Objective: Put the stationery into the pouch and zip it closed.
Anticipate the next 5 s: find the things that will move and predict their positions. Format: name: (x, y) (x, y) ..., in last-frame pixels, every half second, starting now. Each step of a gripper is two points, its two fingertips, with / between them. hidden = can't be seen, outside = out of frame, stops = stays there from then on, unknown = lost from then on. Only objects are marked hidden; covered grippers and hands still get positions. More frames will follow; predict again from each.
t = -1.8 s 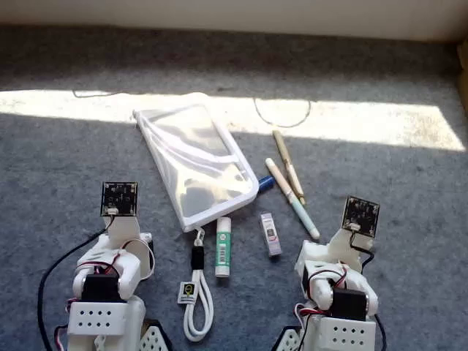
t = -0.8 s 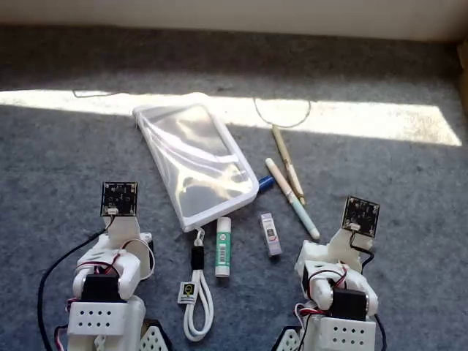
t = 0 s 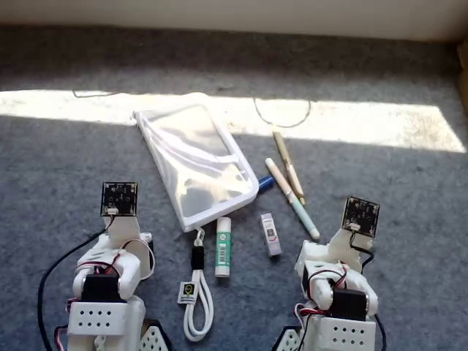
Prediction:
left gripper: (132, 238)/(139, 238) (132, 238)/(139, 238) (128, 234)/(136, 233) (115, 225)/(122, 224) (102, 221)/(110, 219) stops
right gripper: (319, 249)/(326, 250) (319, 249)/(326, 250) (319, 249)/(326, 250) (315, 239)/(322, 239) (292, 227)/(299, 223) (246, 232)/(256, 226) (200, 237)/(214, 230) (194, 247)/(214, 239) (190, 255)/(214, 246) (191, 257)/(211, 250) (193, 257)/(207, 252)

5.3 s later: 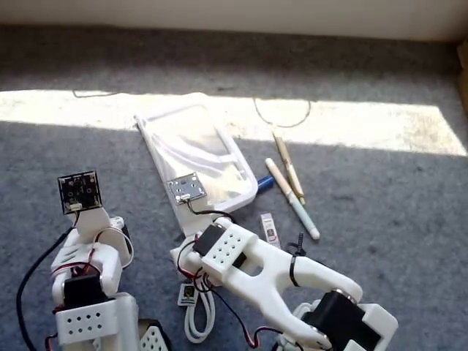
translucent zipper pouch with strap: (195, 162) (193, 154) (193, 147) (194, 146) (193, 146) (190, 144) (184, 141) (183, 146) (183, 149) stops
left gripper: (102, 221)/(110, 219) (96, 216)/(135, 201) (101, 205)/(155, 189) (122, 201)/(182, 188) (124, 198)/(183, 187) (128, 193)/(173, 187) (133, 191)/(150, 191) (133, 194)/(139, 195) (131, 195)/(136, 195) (127, 195)/(132, 195) (127, 195)/(132, 195)
right gripper: (195, 257)/(204, 254) (186, 231)/(195, 227) (179, 210)/(187, 205) (176, 205)/(185, 201) (176, 205)/(185, 201) (177, 207)/(185, 203) (178, 211)/(187, 206) (193, 208)/(202, 204) (216, 209)/(232, 201) (219, 218)/(244, 204) (196, 231)/(219, 214)

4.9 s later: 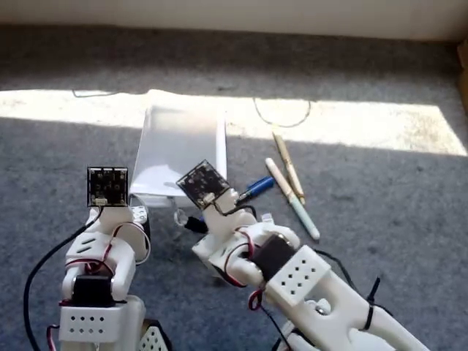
translucent zipper pouch with strap: (181, 151) (181, 151) (181, 152) (181, 152) (181, 152) (186, 153) (189, 156) (192, 159) (194, 164) (186, 166) (180, 169)
left gripper: (127, 195)/(132, 195) (127, 195)/(132, 195) (128, 196)/(133, 197) (128, 196)/(133, 197) (128, 196)/(133, 197) (132, 196)/(137, 197) (132, 196)/(145, 198) (129, 195)/(156, 200) (127, 195)/(164, 202) (134, 200)/(139, 201) (123, 195)/(129, 196)
right gripper: (197, 231)/(222, 214) (188, 230)/(209, 214) (183, 230)/(200, 217) (185, 231)/(196, 222) (188, 227)/(197, 220) (209, 214)/(218, 208) (222, 211)/(231, 204) (228, 214)/(236, 207) (233, 217)/(241, 210) (233, 218)/(241, 211) (252, 219)/(260, 209)

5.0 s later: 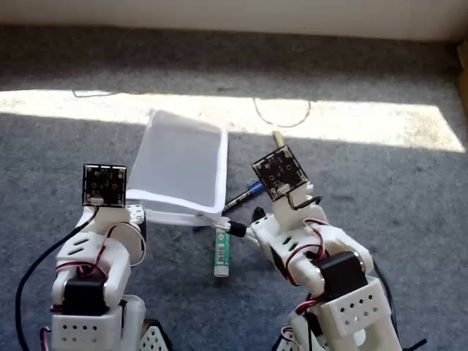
translucent zipper pouch with strap: (180, 169) (184, 168) (187, 167) (186, 159) (174, 155) stops
left gripper: (123, 195)/(129, 196) (124, 180)/(129, 180) (124, 165)/(130, 165) (123, 148)/(129, 147) (110, 148)/(116, 146) (111, 151)/(118, 149) (113, 154)/(120, 152) stops
right gripper: (252, 219)/(260, 209) (264, 200)/(280, 193) (275, 181)/(300, 177) (274, 180)/(301, 175) (276, 165)/(303, 159) (276, 150)/(302, 145) (273, 142)/(297, 137) (274, 144)/(294, 139) (275, 143)/(292, 139) (277, 141)/(290, 137) (278, 139)/(288, 136)

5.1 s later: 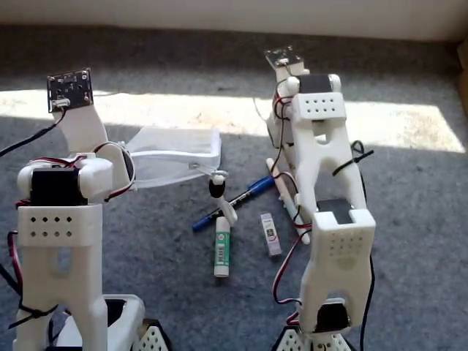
translucent zipper pouch with strap: (175, 157) (175, 157) (175, 157) (175, 150) (177, 139) (178, 128) stops
beige pen: (291, 159) (278, 159) (264, 158) (250, 151) (236, 139) (222, 127) (199, 106) (175, 84) (165, 86) (162, 97) (162, 109)
left gripper: (116, 155)/(122, 154) (116, 155)/(122, 154) (116, 155)/(122, 154) (116, 147)/(123, 145) (118, 133)/(124, 132) (119, 119)/(126, 118) stops
right gripper: (279, 139)/(287, 136) (263, 130)/(273, 127) (248, 121)/(259, 117) (232, 109)/(245, 105) (216, 97)/(231, 92) (200, 84)/(216, 79) (166, 52)/(184, 46) (132, 20)/(152, 13) (125, 27)/(145, 20) (133, 56)/(151, 48) (138, 74)/(155, 65)

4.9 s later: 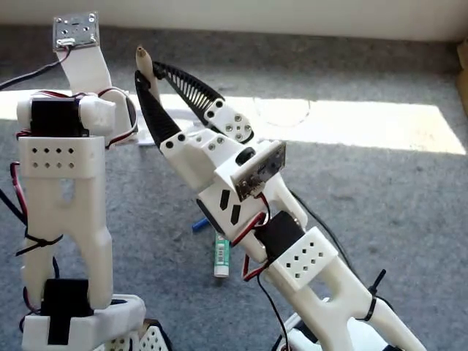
beige pen: (162, 107) (165, 117) (169, 127) (173, 137) (167, 138) stops
right gripper: (137, 72)/(154, 64) (142, 84)/(160, 72) (147, 96)/(166, 81) (151, 108)/(172, 89) (167, 99)/(191, 80) (222, 100)/(246, 89) (265, 129)/(290, 124) (266, 153)/(291, 147) (267, 167)/(291, 161) (268, 173)/(288, 167) (269, 176)/(287, 170)

